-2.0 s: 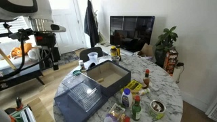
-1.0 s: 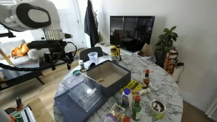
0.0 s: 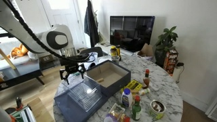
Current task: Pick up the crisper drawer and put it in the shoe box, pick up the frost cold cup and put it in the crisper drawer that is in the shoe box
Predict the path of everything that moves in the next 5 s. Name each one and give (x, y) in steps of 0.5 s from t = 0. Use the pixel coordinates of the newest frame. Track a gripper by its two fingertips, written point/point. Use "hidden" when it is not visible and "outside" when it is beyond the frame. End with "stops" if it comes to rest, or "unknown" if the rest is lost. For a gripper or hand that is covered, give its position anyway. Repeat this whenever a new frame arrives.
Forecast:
clear plastic crisper drawer: (83, 91) (83, 91) (83, 91) (81, 91) (79, 91) (77, 91) (79, 79) (81, 67) (86, 61) (94, 63) (102, 65)
gripper: (83, 79)/(70, 84) (86, 75)/(75, 82) (89, 74)/(79, 80) (90, 79)/(83, 82) (88, 80)/(87, 81) (85, 79)/(84, 79) (82, 61)/(81, 61) (87, 48)/(86, 48) (88, 48)/(88, 49) (100, 52)/(100, 52) (107, 54)/(107, 55)

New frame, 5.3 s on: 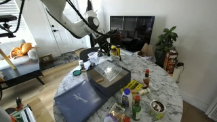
clear plastic crisper drawer: (106, 66) (106, 71) (105, 75) stops
gripper: (110, 56)/(110, 56) (109, 61)/(109, 62) (110, 61)/(107, 63) (113, 53)/(105, 58) (106, 65)/(94, 67) (94, 84)/(83, 81) (94, 89)/(83, 84) (96, 92)/(86, 86) (98, 87)/(90, 80) (97, 70)/(89, 65) (94, 62)/(85, 58)

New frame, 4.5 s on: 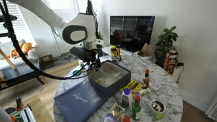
frosted plastic cup: hidden (93, 58) (93, 58) (93, 58) (93, 58) (93, 58) (93, 58) (93, 58) (94, 58) (95, 58) (97, 55)
gripper: (97, 72)/(89, 66) (93, 61)/(85, 58) (92, 59)/(83, 56) (87, 52)/(78, 52) (85, 53)/(76, 54) (86, 52)/(77, 54) (90, 54)/(82, 56) (92, 54)/(86, 57) (94, 57)/(89, 60) (93, 59)/(92, 59) (91, 55)/(91, 56)

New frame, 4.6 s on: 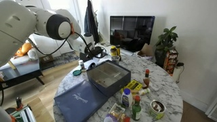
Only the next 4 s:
frosted plastic cup: (95, 58) (98, 55) (100, 51) (102, 54) (103, 65) (102, 69) stops
gripper: (93, 59)/(92, 59) (90, 53)/(90, 53) (92, 45)/(92, 45) (98, 50)/(98, 50) (98, 62)/(97, 62) (97, 66)/(97, 66) (99, 69)/(96, 69) (102, 56)/(94, 56) (102, 48)/(93, 48)

